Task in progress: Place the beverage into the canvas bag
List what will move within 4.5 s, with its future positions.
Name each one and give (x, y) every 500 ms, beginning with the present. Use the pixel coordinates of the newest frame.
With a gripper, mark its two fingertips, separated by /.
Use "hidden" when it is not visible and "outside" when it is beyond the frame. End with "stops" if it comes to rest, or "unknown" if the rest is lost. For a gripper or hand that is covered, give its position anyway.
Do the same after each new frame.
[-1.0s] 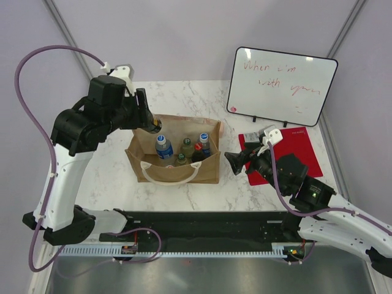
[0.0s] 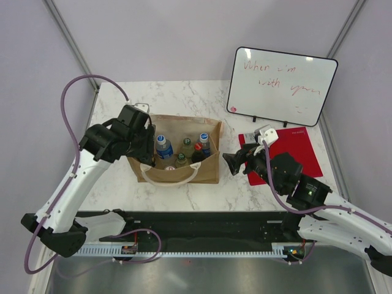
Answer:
robot's left gripper: (135, 151)/(151, 152) (139, 154)/(154, 156) (140, 158)/(155, 159) (141, 162)/(156, 163) (142, 165)/(156, 167) (141, 166)/(156, 168) (138, 161)/(156, 163) (136, 134)/(160, 134) (124, 136)/(145, 141) (122, 144)/(142, 150)
robot's right gripper: (224, 154)/(241, 145) (224, 154)/(242, 145) (225, 154)/(243, 145) (225, 155)/(242, 146) (225, 156)/(241, 146) (224, 156)/(241, 147) (225, 156)/(242, 146) (224, 154)/(242, 144) (231, 139)/(253, 131) (239, 137)/(261, 132)

